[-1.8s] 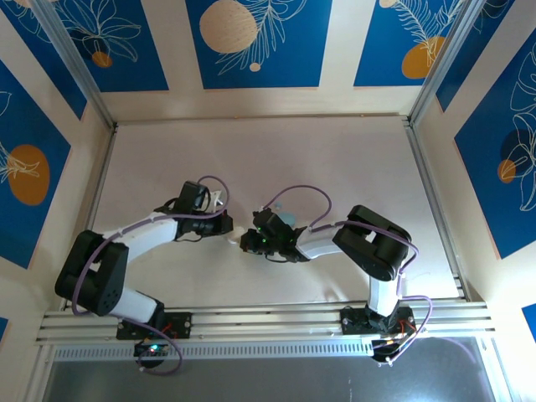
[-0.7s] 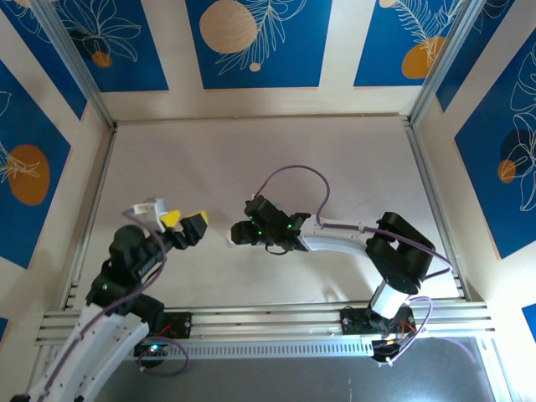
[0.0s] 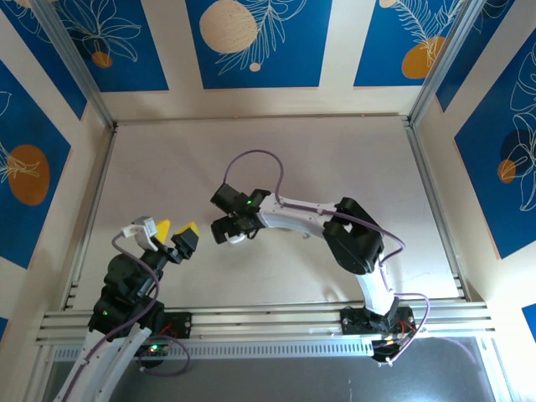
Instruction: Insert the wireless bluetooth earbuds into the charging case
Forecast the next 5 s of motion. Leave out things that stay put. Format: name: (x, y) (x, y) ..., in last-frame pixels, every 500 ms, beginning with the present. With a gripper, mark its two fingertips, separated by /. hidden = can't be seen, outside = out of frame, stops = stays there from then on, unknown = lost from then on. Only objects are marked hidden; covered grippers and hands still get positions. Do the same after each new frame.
white charging case: (236, 236) (235, 236) (230, 226) (224, 215) stops
robot's left gripper: (170, 221)/(193, 223) (170, 221)/(193, 223) (170, 221)/(193, 223) (170, 221)/(194, 223) (170, 221)/(194, 223) (177, 220)/(199, 225) (197, 220)/(217, 225) (227, 231)/(248, 241) (236, 229)/(257, 243) (230, 220)/(252, 235) (225, 219)/(248, 234)
robot's right gripper: (222, 235)/(249, 224) (227, 241)/(247, 230) (228, 237)/(243, 231) (214, 216)/(230, 212) (215, 212)/(232, 209) (217, 214)/(241, 210) (250, 212)/(280, 211) (289, 217)/(319, 223) (288, 214)/(317, 220) (281, 215)/(309, 222) (279, 213)/(306, 221)

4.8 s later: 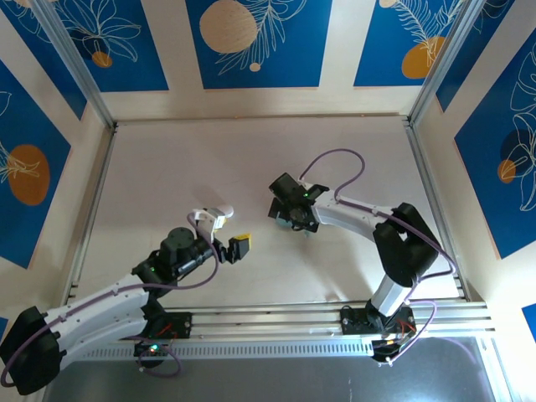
teal charging case: (285, 221) (285, 221) (285, 221) (285, 221) (283, 223) hidden hidden hidden hidden (276, 250) (274, 252)
robot's left gripper: (227, 220)/(249, 234) (223, 219)/(246, 234) (222, 220)/(245, 234) (222, 220)/(245, 235) (219, 219)/(243, 234) (215, 219)/(239, 233) (214, 219)/(238, 232) stops
robot's right gripper: (280, 212)/(308, 220) (277, 213)/(303, 221) (275, 214)/(296, 219) (276, 217)/(294, 221) (277, 220)/(292, 223) (272, 228)/(288, 233) (269, 243)/(285, 248) (268, 245)/(287, 251) (261, 238)/(287, 244) (258, 235)/(286, 234) (254, 247)/(280, 244)

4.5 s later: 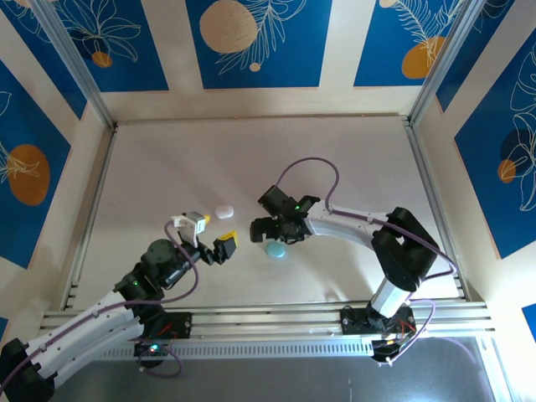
robot's left gripper: (210, 218)/(235, 231) (210, 218)/(235, 231) (212, 220)/(236, 233) (225, 231)/(247, 239) (231, 262)/(239, 261) (242, 265)/(246, 263) (247, 263)/(250, 262) (247, 263)/(250, 262) (251, 260)/(254, 258) (259, 256)/(263, 253) (259, 255)/(263, 252)
robot's right gripper: (258, 235)/(286, 234) (254, 246)/(280, 244) (257, 253)/(281, 251) (264, 247)/(289, 242) (270, 250)/(287, 242) (265, 256)/(281, 246) (267, 256)/(282, 247) (269, 255)/(279, 249) (266, 253)/(275, 249) (267, 252)/(275, 250) (271, 250)/(278, 249)

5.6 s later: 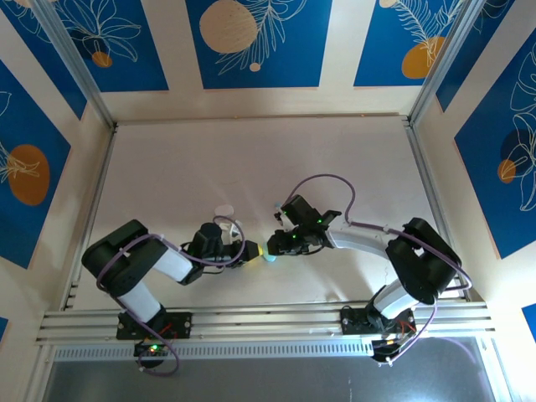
teal charging case: (269, 251) (265, 253) (264, 252) (265, 252) (265, 252) (266, 251) (259, 249) (252, 246) stops
robot's left gripper: (259, 254)/(263, 251) (259, 251)/(263, 248) (249, 247)/(254, 244) (223, 238)/(230, 235) (221, 245)/(228, 241) (225, 248)/(232, 245) (238, 250)/(244, 248) (245, 248)/(250, 246) (232, 238)/(238, 235) (210, 240)/(216, 235) (210, 242)/(217, 237)
robot's right gripper: (270, 251)/(276, 251) (265, 251)/(271, 251) (259, 248)/(275, 248) (258, 251)/(276, 248) (258, 252)/(274, 249) (260, 251)/(271, 249) (260, 245)/(269, 245) (255, 243)/(261, 244) (254, 242)/(267, 242) (244, 247)/(261, 238) (243, 249)/(260, 239)

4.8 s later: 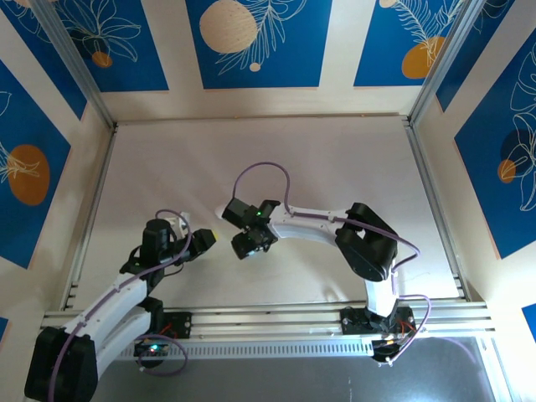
teal charging case: (250, 246) (250, 246) (252, 246) (252, 244) (255, 240) stops
robot's left gripper: (210, 241)/(216, 236) (210, 243)/(217, 237) (210, 243)/(217, 238) (213, 244)/(219, 239) (229, 249)/(235, 244) (233, 244)/(239, 239) (233, 242)/(240, 236) (233, 243)/(240, 238) (231, 242)/(238, 237) (236, 239)/(243, 232) (238, 240)/(245, 233)
robot's right gripper: (244, 250)/(262, 240) (242, 248)/(257, 239) (245, 247)/(257, 240) (246, 243)/(255, 239) (251, 239)/(259, 238) (244, 237)/(252, 237) (245, 236)/(252, 238) (248, 233)/(254, 235) stops

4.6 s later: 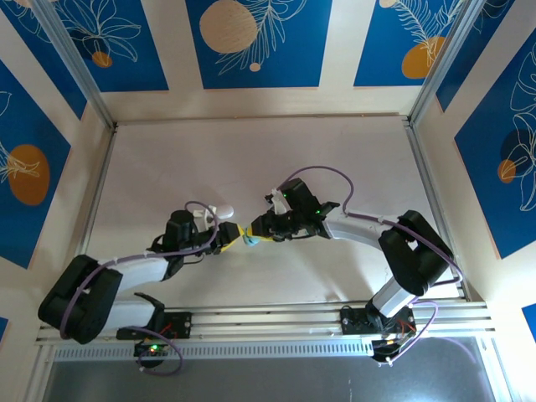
robot's left gripper: (236, 239)/(244, 232) (238, 240)/(245, 234) (237, 245)/(244, 240) (238, 246)/(243, 243) (236, 243)/(240, 241) (241, 242)/(242, 241) (245, 240)/(246, 240) (248, 240)/(249, 239) (250, 242)/(254, 240) (250, 233)/(256, 231) (228, 207)/(251, 207)
robot's right gripper: (251, 233)/(257, 235) (251, 234)/(257, 236) (251, 236)/(256, 238) (249, 239)/(254, 242) (248, 239)/(253, 241) (247, 237)/(252, 240) (247, 237)/(252, 240) (246, 235)/(258, 242) (252, 235)/(265, 242) (262, 233)/(277, 238) (263, 253)/(282, 248)

